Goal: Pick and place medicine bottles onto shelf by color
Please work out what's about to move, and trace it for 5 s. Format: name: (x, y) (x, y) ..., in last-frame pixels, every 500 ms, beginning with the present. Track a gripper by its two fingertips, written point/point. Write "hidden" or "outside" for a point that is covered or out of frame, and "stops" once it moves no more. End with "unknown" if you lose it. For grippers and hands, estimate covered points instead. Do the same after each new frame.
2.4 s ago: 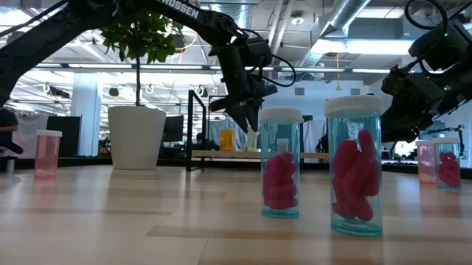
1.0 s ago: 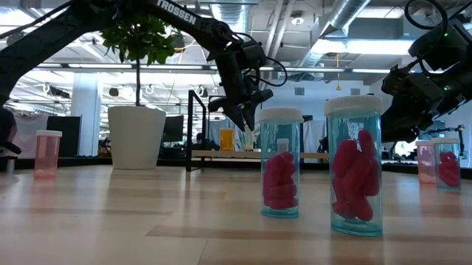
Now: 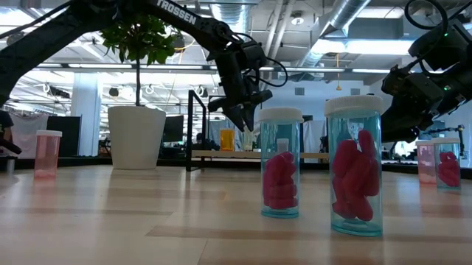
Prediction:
robot's left gripper: (244, 131)/(250, 131) (243, 132)/(250, 131) (242, 132)/(249, 131) (243, 131)/(249, 131) (245, 131)/(251, 131) (245, 135)/(252, 135) (244, 135)/(251, 135) (244, 135)/(253, 134) (250, 116)/(259, 116) (257, 93)/(266, 94) (263, 74)/(272, 73)

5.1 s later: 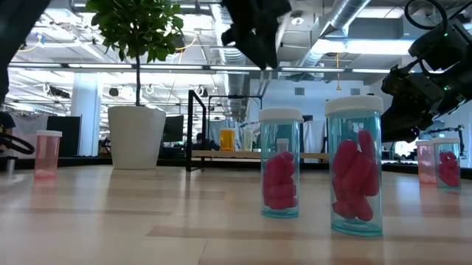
pink pill bottle: (47, 155) (47, 155) (47, 155) (47, 155) (47, 155) (48, 155) (50, 155) (68, 153) (86, 151) (103, 149) (152, 126)
robot's left gripper: (265, 68)/(274, 67) (218, 47)/(226, 42) (122, 42)/(129, 31) (59, 54)/(71, 45) (50, 96)/(69, 89) (38, 128)/(61, 125) (45, 142)/(68, 140) (53, 143)/(71, 141) (57, 142)/(68, 141) (108, 139)/(118, 135) (155, 114)/(163, 108)

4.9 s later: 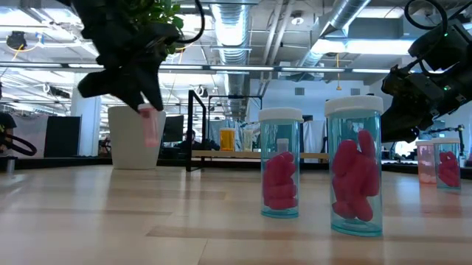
pink pill bottle: (150, 125) (163, 130) (202, 132) (232, 131) (236, 143) (232, 152) (228, 155) (226, 156) (226, 157) (224, 157) (222, 157)
robot's left gripper: (150, 117)/(159, 112) (164, 123)/(173, 117) (205, 123)/(212, 119) (234, 121)/(242, 117) (235, 139)/(242, 135) (232, 146)/(239, 143) (230, 147)/(237, 144) (229, 147)/(236, 144) (227, 147)/(234, 145) stops

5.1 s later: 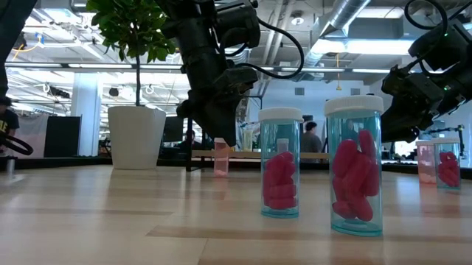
robot's left gripper: (224, 148)/(231, 147) (223, 148)/(233, 146) (229, 83)/(238, 77) (191, 12)/outside outside outside outside (158, 0)/outside (158, 0)/outside (155, 3)/outside (151, 5)/outside
robot's right gripper: (366, 133)/(365, 142) (366, 133)/(365, 142) (366, 133)/(365, 142) (366, 133)/(365, 142) (364, 135)/(364, 142) (344, 96)/(349, 115) (341, 62)/(342, 86) (340, 70)/(342, 94) (337, 22)/(335, 47) (319, 27)/(331, 50) (295, 48)/(307, 69)

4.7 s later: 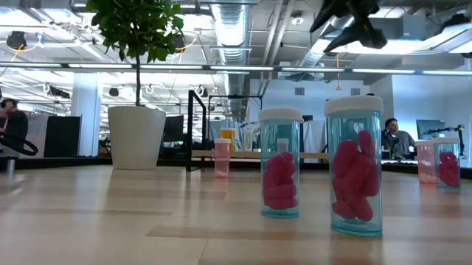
pink pill bottle: (283, 158) (283, 158) (283, 158) (283, 158) (283, 158) hidden (294, 171) (295, 171) (296, 170) stops
robot's left gripper: (154, 3)/outside (146, 8)/outside (143, 4)/outside (141, 6)/outside (140, 7)/outside stops
robot's right gripper: (308, 32)/(322, 53) (285, 69)/(301, 88) (276, 125)/(299, 137) (274, 143)/(296, 149) (273, 143)/(296, 149) (269, 163)/(294, 167) (264, 161)/(281, 165) (252, 124)/(269, 131) (274, 144)/(294, 146) (274, 153)/(293, 154) (272, 174)/(291, 173)

